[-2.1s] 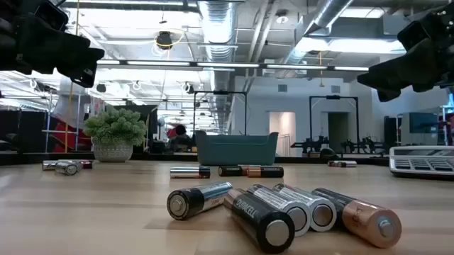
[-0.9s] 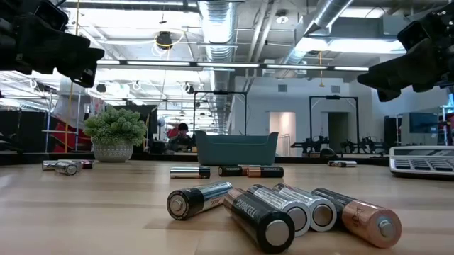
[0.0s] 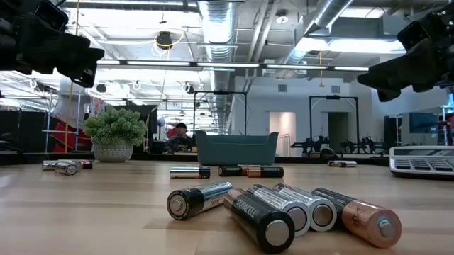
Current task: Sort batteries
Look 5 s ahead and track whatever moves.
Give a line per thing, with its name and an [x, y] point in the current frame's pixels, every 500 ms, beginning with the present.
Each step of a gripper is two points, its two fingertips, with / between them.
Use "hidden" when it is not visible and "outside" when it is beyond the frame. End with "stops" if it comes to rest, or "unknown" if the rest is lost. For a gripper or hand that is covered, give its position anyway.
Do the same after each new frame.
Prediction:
robot's right gripper: [371, 75]/[360, 83] [371, 75]/[360, 83] [371, 75]/[360, 83] [371, 75]/[360, 83] [369, 72]/[358, 80] [331, 54]/[332, 62] [318, 83]/[329, 87] [334, 118]/[347, 119] [343, 145]/[355, 146] [342, 150]/[354, 151] [341, 150]/[353, 151]

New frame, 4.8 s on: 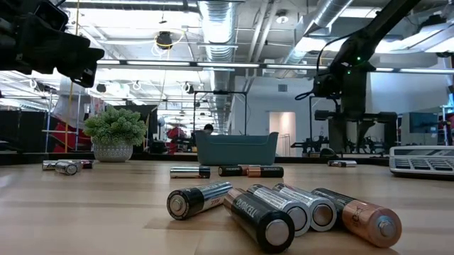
white-labelled copper battery: [347, 164] [347, 164] [348, 164] [348, 164] [349, 164] [350, 164] [350, 164] [352, 164] [355, 164] [355, 164] [321, 163]
robot's right gripper: [345, 150]/[357, 151] [340, 157]/[352, 158] [339, 158]/[351, 159] [350, 166]/[362, 166] [346, 158]/[359, 159] [344, 151]/[354, 153] [350, 161]/[355, 162] [352, 162]/[357, 162] [357, 166]/[361, 166] [356, 166]/[358, 166] [352, 151]/[353, 151]

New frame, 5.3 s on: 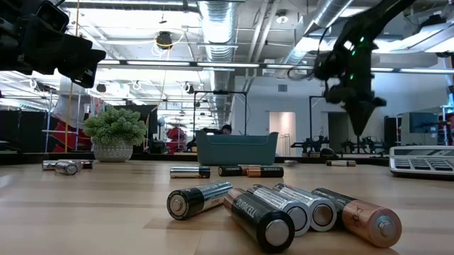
white-labelled copper battery: [291, 162] [295, 164] [309, 164] [317, 164] [327, 144] [338, 117] [387, 82] hidden hidden hidden hidden
robot's right gripper: [357, 132]/[357, 132] [345, 116]/[347, 117] [310, 135]/[323, 138] [309, 172]/[328, 172] [317, 171]/[319, 171] [340, 118]/[341, 118] [396, 81]/[397, 82] outside outside outside outside

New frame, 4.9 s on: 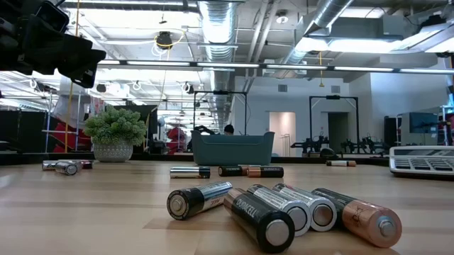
black and copper Duracell battery: [236, 171] [236, 171] [236, 171] [236, 171] [236, 171] [236, 171] [236, 171] [236, 171] [236, 171] [236, 171] [231, 156]
robot's left gripper: [101, 61]/[88, 52] [101, 61]/[88, 53] [101, 61]/[88, 53] [101, 61]/[88, 53] [113, 55]/[105, 46] [134, 29]/[132, 22] [177, 49]/[178, 42] [208, 81]/[212, 76] [221, 108]/[227, 104] [227, 166]/[234, 164] [222, 185]/[227, 186]
robot's right gripper: outside outside outside outside outside outside [441, 83]/[436, 88] [412, 69]/[410, 78] [407, 91]/[406, 98] [408, 100]/[407, 106] [408, 100]/[407, 106]

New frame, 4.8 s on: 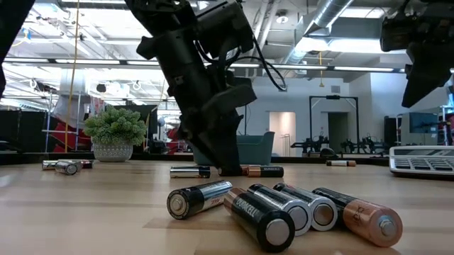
black and copper Duracell battery: [236, 171] [225, 133] [214, 95] [221, 94] [227, 99] hidden hidden hidden hidden hidden hidden
robot's left gripper: [225, 180]/[232, 180] [211, 191]/[213, 192] [214, 106]/[215, 105] [213, 80]/[214, 79] [232, 125]/[233, 125] [231, 159]/[231, 160] [231, 150]/[233, 150] [232, 81]/[234, 78] [216, 84]/[217, 78] [194, 91]/[196, 84] [194, 91]/[196, 84]
robot's right gripper: [408, 100]/[407, 106] [408, 100]/[407, 106] [407, 99]/[405, 105] [399, 94]/[402, 102] [392, 91]/[401, 100] [389, 91]/[399, 100] [390, 92]/[399, 101] [371, 92]/[379, 100] [323, 82]/[334, 91] [305, 108]/[315, 111] [322, 147]/[324, 147]

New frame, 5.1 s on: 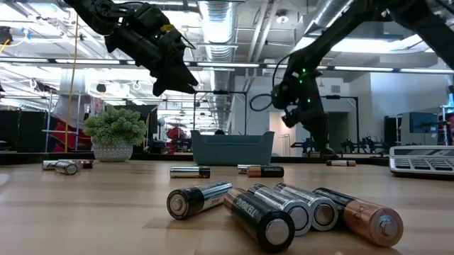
silver and black battery: [337, 163] [337, 163] [337, 163] [337, 163] [336, 163] [330, 161] [319, 133] [338, 59] [401, 56] [444, 55] hidden
robot's left gripper: [194, 91]/[196, 84] [194, 92]/[196, 86] [194, 92]/[196, 86] [194, 92]/[196, 86] [194, 92]/[196, 86] [194, 92]/[196, 86] [193, 93]/[196, 87] [194, 92]/[197, 87] [199, 84]/[203, 81] [207, 72]/[212, 67] [211, 63]/[216, 59]
robot's right gripper: [324, 151]/[326, 151] [329, 160]/[331, 160] [330, 160]/[331, 160] [333, 162]/[335, 162] [338, 165]/[339, 165] [331, 160]/[331, 160] [321, 129]/[322, 129] [338, 60]/[339, 61] [403, 62]/[405, 64] outside outside

